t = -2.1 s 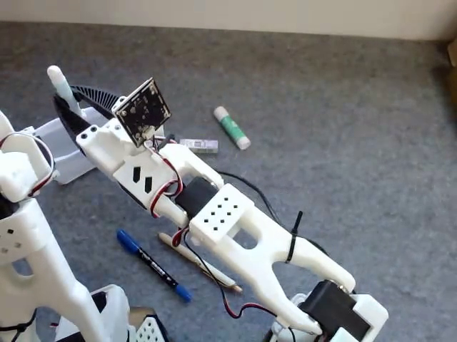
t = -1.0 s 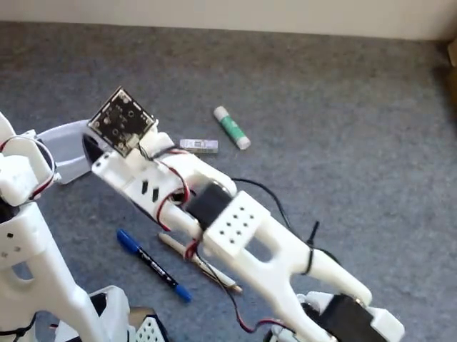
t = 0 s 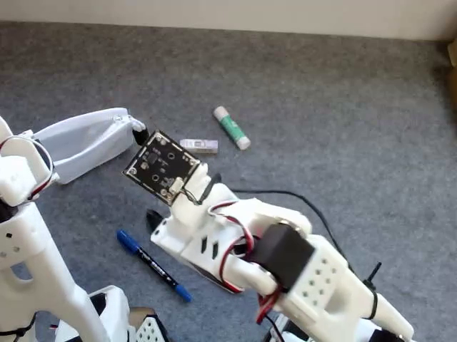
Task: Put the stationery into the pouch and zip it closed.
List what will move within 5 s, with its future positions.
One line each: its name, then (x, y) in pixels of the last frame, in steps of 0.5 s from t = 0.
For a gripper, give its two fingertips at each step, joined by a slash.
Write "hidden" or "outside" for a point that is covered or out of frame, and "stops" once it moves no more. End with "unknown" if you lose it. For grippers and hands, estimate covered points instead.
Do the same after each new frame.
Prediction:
beige pen: (200, 262) (200, 262) (200, 262) (200, 262) (200, 262) (200, 262) (197, 257) (194, 251) (191, 244) (178, 219) (162, 188)
right gripper: (149, 211)/(169, 190) (159, 225)/(178, 204) (169, 239)/(187, 219) (179, 253)/(196, 234) (180, 254)/(194, 239) (182, 255)/(192, 245) (179, 248)/(187, 240) (173, 240)/(182, 232) (168, 232)/(177, 224) (156, 205)/(167, 197) (143, 175)/(155, 165)

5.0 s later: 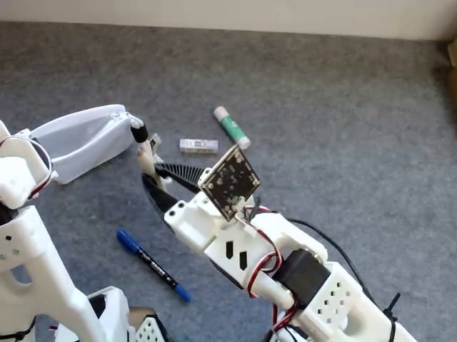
beige pen: (162, 188) (145, 152) (127, 139) (96, 110) (96, 107) (92, 109) (88, 112) (85, 118) (85, 129) hidden hidden
right gripper: (143, 175)/(155, 165) (130, 140)/(146, 130) (120, 128)/(139, 117) (90, 100)/(109, 91) (89, 95)/(109, 86) (85, 98)/(103, 90) (81, 101)/(98, 93) (78, 107)/(94, 100) (78, 118)/(94, 109) (80, 120)/(96, 102) (79, 111)/(96, 93)

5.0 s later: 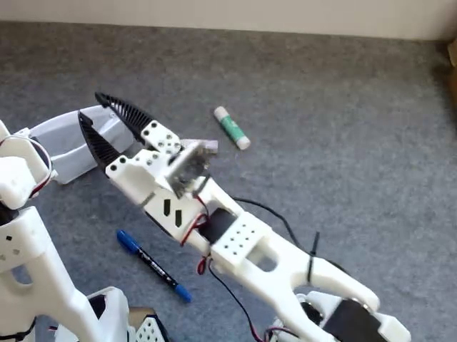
blue and black marker: (153, 264) (153, 264) (153, 264) (153, 264) (153, 264) (153, 264) (153, 264) (153, 264) (153, 267) (159, 271) (178, 272)
right gripper: (79, 111)/(96, 93) (86, 120)/(103, 100) (93, 150)/(109, 130) (117, 170)/(132, 153) (140, 191)/(155, 177) (144, 224)/(161, 212) (146, 260)/(163, 246) (145, 265)/(161, 251) (143, 264)/(156, 252) (149, 266)/(158, 258) (167, 268)/(174, 261)

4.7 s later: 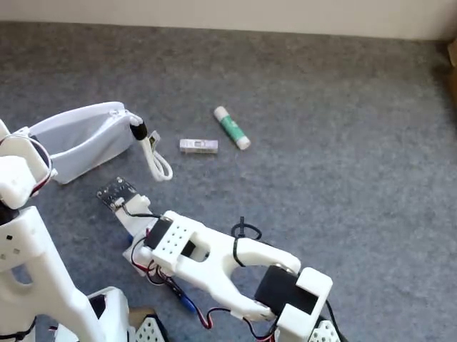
blue and black marker: (161, 272) (189, 272) (190, 250) (184, 231) (180, 219) (178, 212) (175, 205) (171, 192) (166, 176) (146, 158) (116, 142)
right gripper: (151, 268)/(159, 261) (177, 269)/(184, 261) (174, 241)/(181, 234) (167, 218)/(177, 210) (163, 205)/(175, 196) (161, 198)/(173, 188) (158, 191)/(171, 181) (155, 179)/(169, 169) (153, 164)/(168, 154) (134, 147)/(152, 136) (104, 131)/(124, 117)

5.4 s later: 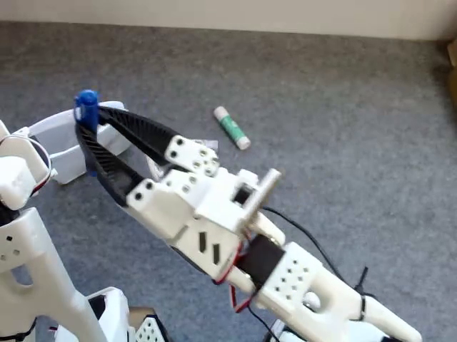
blue and black marker: (89, 133) (89, 91) (87, 95) (73, 110) (73, 112) hidden hidden hidden hidden hidden hidden
right gripper: (76, 123)/(98, 108) (77, 80)/(98, 69) (74, 83)/(92, 74) (58, 98)/(76, 88) (58, 100)/(76, 87) (61, 102)/(83, 78) (77, 106)/(98, 86) (126, 68)/(152, 54) (175, 49)/(203, 40) (203, 81)/(229, 75) (218, 118)/(240, 110)

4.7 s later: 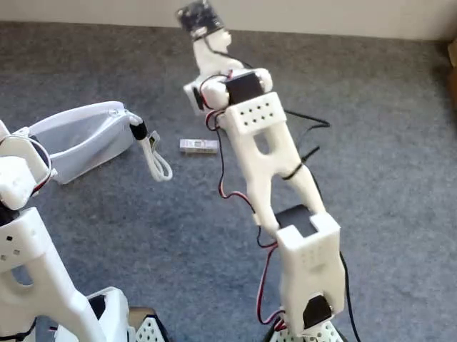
green and white glue stick: hidden hidden hidden hidden hidden hidden (216, 133) (203, 122) (195, 102) (193, 83) (185, 95)
right gripper: (213, 103)/(237, 96) (221, 128)/(243, 120) (221, 134)/(242, 124) (223, 131)/(244, 122) (225, 132)/(241, 123) (227, 131)/(239, 124) (215, 134)/(226, 128) (199, 124)/(210, 118) (189, 105)/(202, 99) (186, 88)/(200, 81) (178, 100)/(192, 91)

